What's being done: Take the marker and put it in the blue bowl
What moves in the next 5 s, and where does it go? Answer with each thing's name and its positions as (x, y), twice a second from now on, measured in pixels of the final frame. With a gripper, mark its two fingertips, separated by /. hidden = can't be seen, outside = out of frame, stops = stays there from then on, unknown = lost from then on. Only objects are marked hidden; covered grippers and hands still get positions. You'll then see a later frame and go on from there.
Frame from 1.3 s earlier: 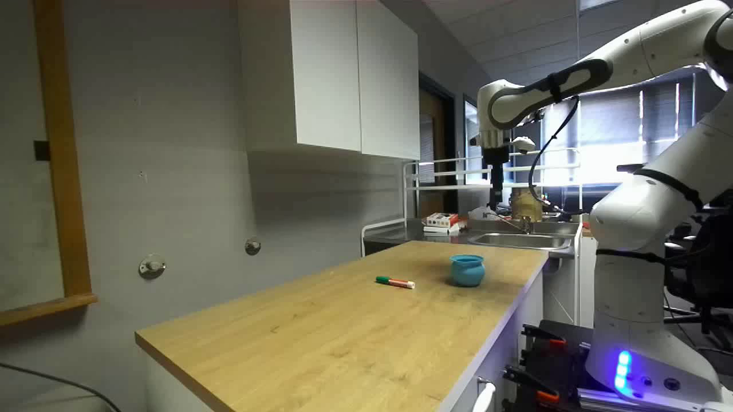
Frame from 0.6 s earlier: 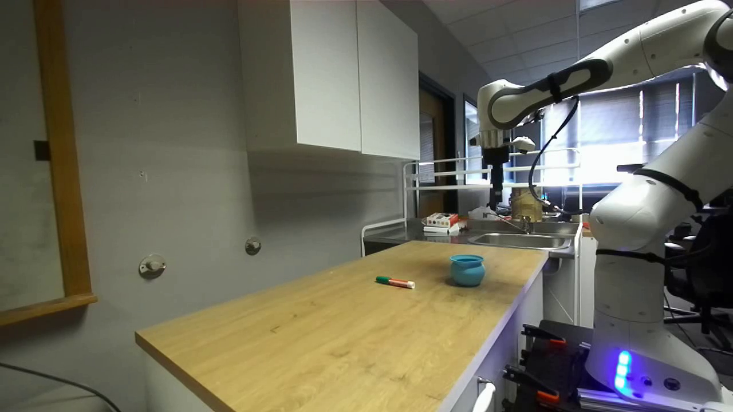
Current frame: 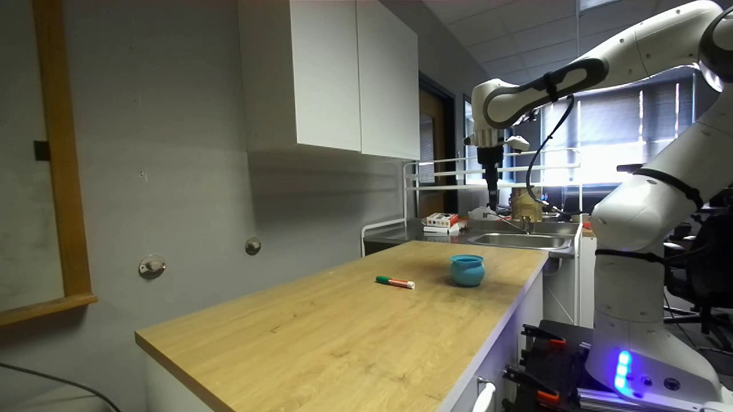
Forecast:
marker with green cap: (395, 283) (395, 283) (395, 283) (395, 283) (395, 283) (395, 283) (395, 283) (395, 283) (394, 280) (399, 271) (417, 256)
gripper: (493, 193)/(494, 200) (463, 187)/(466, 196) (423, 192)/(427, 201) (392, 213)/(391, 217) (386, 244)/(382, 249) (389, 262)/(384, 269) (397, 270)/(392, 278) (401, 277)/(396, 284) (400, 281)/(398, 283) (400, 268)/(398, 270) (414, 246)/(412, 249)

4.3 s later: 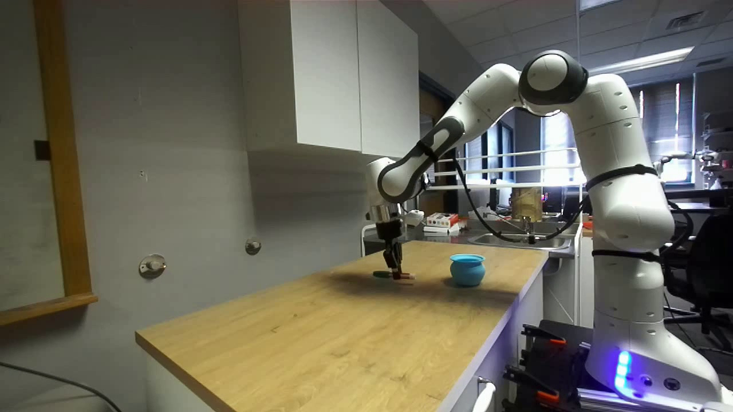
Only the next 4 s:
marker with green cap: (393, 276) (411, 261) (429, 246) (446, 232) (454, 235) (452, 236) (455, 244) (457, 254) hidden
gripper: (399, 275)/(397, 277) (408, 253)/(406, 255) (428, 237)/(425, 239) (449, 233)/(444, 236) (456, 233)/(451, 235) (455, 234)/(450, 236) (456, 243)/(451, 245) (457, 248)/(452, 251) (463, 244)/(450, 251)

